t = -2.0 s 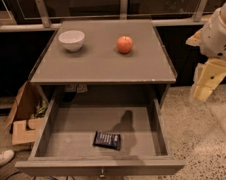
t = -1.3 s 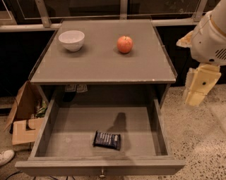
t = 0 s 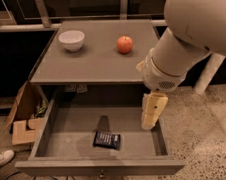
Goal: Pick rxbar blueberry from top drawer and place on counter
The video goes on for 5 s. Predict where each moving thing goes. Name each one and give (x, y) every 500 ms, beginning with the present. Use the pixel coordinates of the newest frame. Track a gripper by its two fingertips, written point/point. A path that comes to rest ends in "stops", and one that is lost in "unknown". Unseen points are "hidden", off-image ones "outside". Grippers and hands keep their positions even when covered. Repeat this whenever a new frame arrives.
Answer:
robot gripper with yellow fingers: (148, 128)/(145, 116) (140, 131)/(138, 119) (133, 135)/(131, 122) (123, 136)/(121, 124) (118, 137)/(116, 125) (115, 140)/(114, 128) (108, 147)/(108, 133) (101, 147)/(102, 133) (99, 148)/(100, 134) (98, 149)/(99, 135) (96, 150)/(99, 136)

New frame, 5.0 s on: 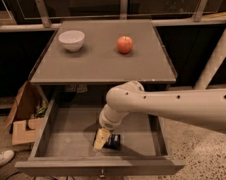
dark blue rxbar blueberry bar: (107, 141) (107, 141) (107, 141) (107, 141) (107, 141) (106, 140) (106, 140) (108, 136) (109, 130) (110, 127) (112, 123)
robot gripper with yellow fingers: (96, 150)/(99, 136) (97, 152)/(99, 137) (98, 154)/(101, 138) (100, 154)/(103, 138) (100, 150)/(103, 137) (99, 150)/(102, 138) (99, 150)/(102, 138) (101, 144)/(104, 134) (103, 136)/(106, 127) (104, 134)/(106, 125) (105, 129)/(108, 120)

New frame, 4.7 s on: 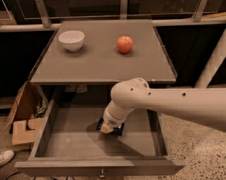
dark blue rxbar blueberry bar: (110, 127) (113, 121) (115, 116) (123, 109) (128, 105) (131, 98) (129, 83) (125, 73) (121, 68) (113, 66) (104, 71)
robot gripper with yellow fingers: (104, 133)/(106, 124) (106, 127)/(109, 118) (109, 122)/(111, 112) (116, 115)/(119, 105) (120, 110)/(123, 101) (123, 104)/(126, 94) (121, 89)/(123, 79) (117, 79)/(119, 69) (114, 74)/(115, 65) (106, 73)/(108, 63) (97, 78)/(99, 69)

